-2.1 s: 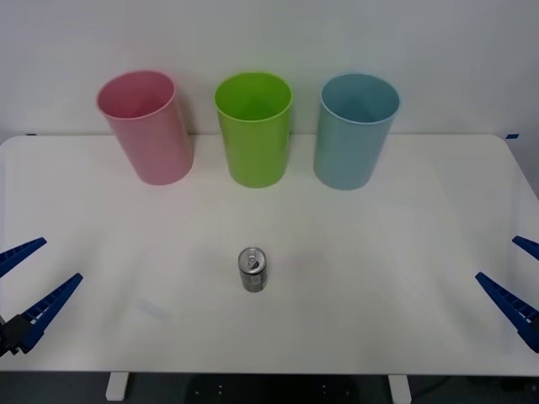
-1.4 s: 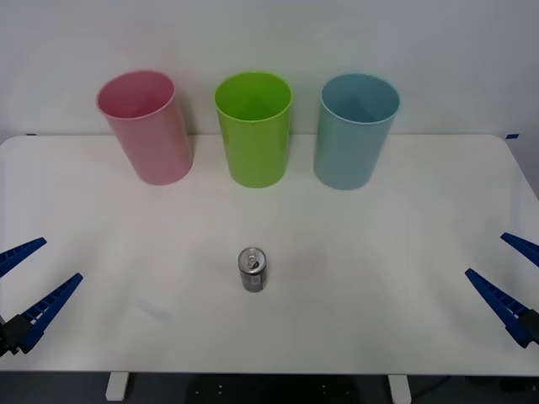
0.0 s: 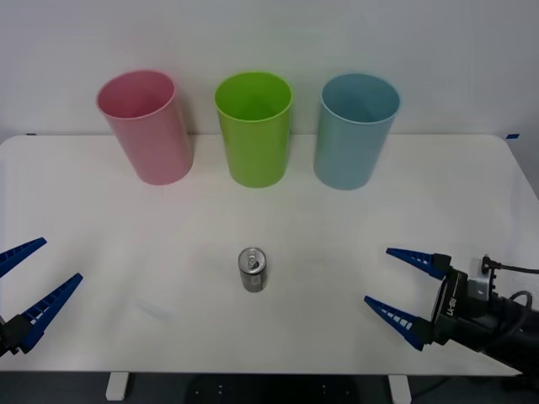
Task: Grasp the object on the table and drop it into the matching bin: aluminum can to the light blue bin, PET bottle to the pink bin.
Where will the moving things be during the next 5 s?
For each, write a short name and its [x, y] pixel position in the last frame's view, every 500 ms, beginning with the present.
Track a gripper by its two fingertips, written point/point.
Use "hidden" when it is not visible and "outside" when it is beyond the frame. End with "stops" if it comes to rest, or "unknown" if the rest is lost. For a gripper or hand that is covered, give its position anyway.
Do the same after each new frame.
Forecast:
black and silver aluminum can: [253, 269] [253, 269] [253, 269] [253, 269] [253, 269] [253, 269] [253, 270] [253, 270] [259, 264] [279, 253] [309, 225]
robot's right gripper: [363, 297]/[383, 253] [325, 297]/[346, 256] [291, 296]/[316, 255] [261, 295]/[288, 255] [238, 291]/[270, 253] [228, 287]/[261, 250] [234, 279]/[255, 255] [243, 267]/[246, 264] [247, 259]/[249, 257] [265, 247]/[267, 245] [296, 217]/[298, 215]

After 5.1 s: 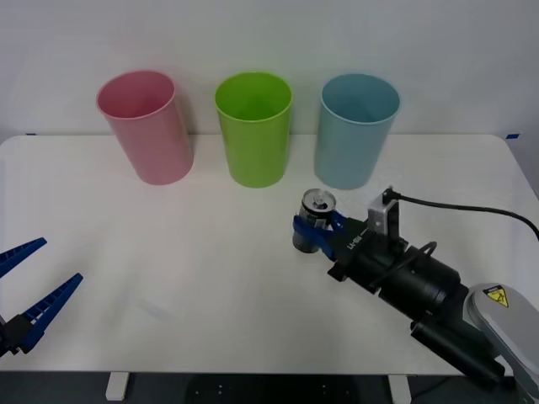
black and silver aluminum can: [313, 221] [352, 172] [380, 115] [386, 72] [386, 58] [384, 50] [382, 46] hidden hidden hidden hidden
robot's right gripper: [300, 210]/[303, 208] [338, 160]/[341, 158] [367, 99]/[370, 98] [373, 58]/[375, 57] [374, 39]/[377, 38] [373, 37]/[376, 37] [362, 39]/[385, 35] [349, 44]/[391, 36] [350, 68]/[392, 56] [362, 121]/[402, 100] [368, 172]/[404, 137]

